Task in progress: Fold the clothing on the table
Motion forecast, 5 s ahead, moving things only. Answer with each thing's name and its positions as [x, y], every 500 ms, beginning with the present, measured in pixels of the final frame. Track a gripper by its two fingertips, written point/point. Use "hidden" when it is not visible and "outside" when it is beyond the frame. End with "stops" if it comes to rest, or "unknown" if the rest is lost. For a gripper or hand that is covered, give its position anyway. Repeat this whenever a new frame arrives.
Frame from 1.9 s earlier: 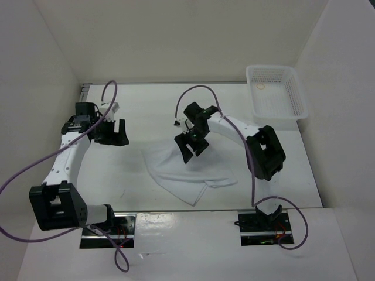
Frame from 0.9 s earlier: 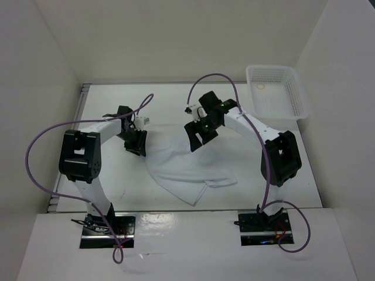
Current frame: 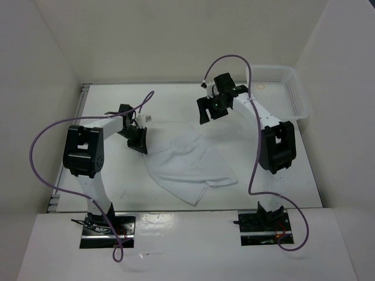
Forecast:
white cloth garment: [188, 167] [189, 167] [189, 167] [190, 167] [190, 167] [186, 159] [181, 142] [170, 137] [173, 156] [175, 160] [178, 152]
robot's left gripper: [147, 153]/[147, 153] [147, 153]/[147, 153] [148, 154]/[148, 154] [148, 154]/[148, 154] [148, 154]/[148, 154] [149, 148]/[149, 148] [144, 124]/[144, 124] [128, 120]/[128, 120] [121, 136]/[121, 136] [130, 138]/[131, 139] [142, 119]/[142, 119]
robot's right gripper: [200, 124]/[212, 119] [188, 131]/[199, 126] [187, 131]/[197, 126] [188, 130]/[195, 126] [190, 131]/[194, 128] [192, 128]/[192, 128] [190, 101]/[190, 101] [202, 105]/[202, 105] [215, 125]/[215, 125] [207, 134]/[207, 134] [207, 116]/[207, 116]

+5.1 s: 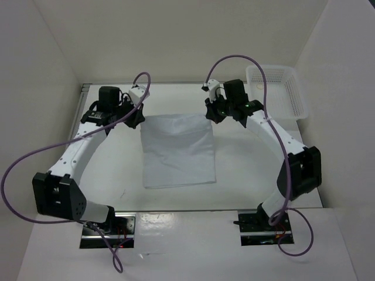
white cloth garment: [178, 150] [180, 153] [184, 149] [186, 146] [186, 146] [186, 146] [186, 146] [186, 146] [186, 145] [184, 138] [183, 137]
robot's left gripper: [144, 119]/[144, 119] [143, 116]/[154, 123] [141, 112]/[154, 120] [128, 109]/[145, 118] [124, 128]/[141, 136] [123, 128]/[140, 135] [123, 128]/[141, 136] stops
robot's right gripper: [207, 116]/[207, 116] [204, 117]/[204, 117] [205, 110]/[213, 105] [191, 106]/[205, 98] [181, 127]/[193, 119] [176, 118]/[187, 112] [182, 123]/[187, 120] [183, 122]/[186, 120] [184, 121]/[184, 121] [178, 107]/[178, 107] [179, 107]/[190, 102]

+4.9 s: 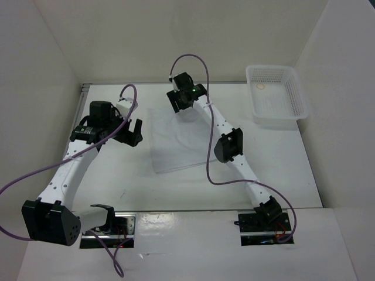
white cloth garment: [183, 137] [183, 137] [183, 137] [183, 137] [185, 138] [188, 138] [191, 139] [192, 146] [177, 155] stops
robot's right gripper: [176, 110]/[187, 105] [191, 112]/[202, 108] [182, 129]/[196, 121] [180, 138]/[194, 133] [168, 123]/[182, 119] [178, 123]/[192, 119] [184, 124]/[197, 122] [194, 135]/[208, 135] [181, 146]/[195, 143] stops

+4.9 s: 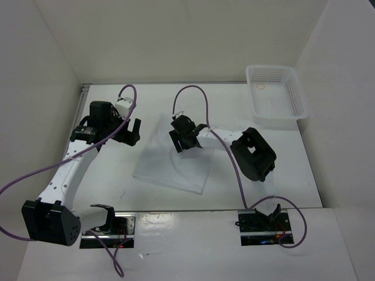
white cloth garment: [177, 156] [176, 162] [177, 164] [179, 165] [179, 166] [179, 166] [179, 166] [177, 169] stops
robot's left gripper: [122, 130]/[139, 137] [122, 130]/[139, 137] [122, 129]/[139, 137] [144, 133]/[156, 141] [151, 130]/[160, 135] [151, 141]/[160, 146] [157, 146]/[157, 146] [150, 157]/[150, 157] [138, 146]/[151, 150] [141, 138]/[150, 140] [144, 138]/[153, 140]
robot's right gripper: [181, 148]/[194, 142] [180, 153]/[191, 145] [183, 157]/[195, 146] [211, 131]/[222, 126] [215, 134]/[223, 132] [214, 136]/[222, 133] stops

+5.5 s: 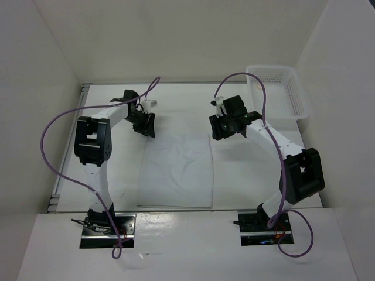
white cloth garment: [176, 171] [176, 171] [177, 174] [178, 174] [178, 174] [178, 174] [178, 166] [179, 158] [181, 150] [180, 143] [188, 145]
robot's left gripper: [149, 136]/[155, 137] [152, 137]/[152, 137] [149, 142]/[150, 142] [149, 143]/[150, 143] [149, 144]/[150, 144] [149, 144]/[150, 144] [149, 144]/[150, 144] [150, 123]/[150, 124] [148, 118]/[149, 119] [147, 110]/[148, 110] [147, 122]/[148, 123]
robot's right gripper: [213, 137]/[221, 134] [212, 139]/[222, 134] [208, 143]/[219, 139] [206, 145]/[212, 143] [202, 139]/[209, 138] [201, 138]/[207, 137] [203, 137]/[204, 137] [203, 119]/[203, 119] [206, 114]/[206, 114] [206, 105]/[206, 105] [214, 108]/[214, 108]

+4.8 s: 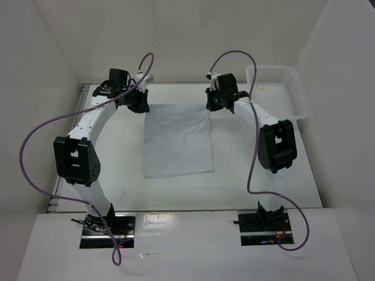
white cloth garment: [178, 140] [199, 152] [199, 165] stops
robot's left gripper: [149, 110]/[149, 110] [137, 140]/[139, 141] [132, 139]/[134, 141] [124, 134]/[135, 141] [109, 134]/[124, 138] [109, 134]/[124, 138] [109, 135]/[125, 139] [110, 135]/[125, 139] [110, 135]/[125, 139] [111, 135]/[126, 139] [128, 141]/[140, 146]
robot's right gripper: [208, 107]/[208, 107] [219, 123]/[219, 123] [214, 172]/[215, 167] [206, 170]/[212, 154] [188, 167]/[196, 154] [187, 161]/[195, 149] [193, 154]/[201, 144] [192, 155]/[201, 145] [193, 156]/[199, 148] [195, 154]/[197, 151] [195, 154]/[196, 152]

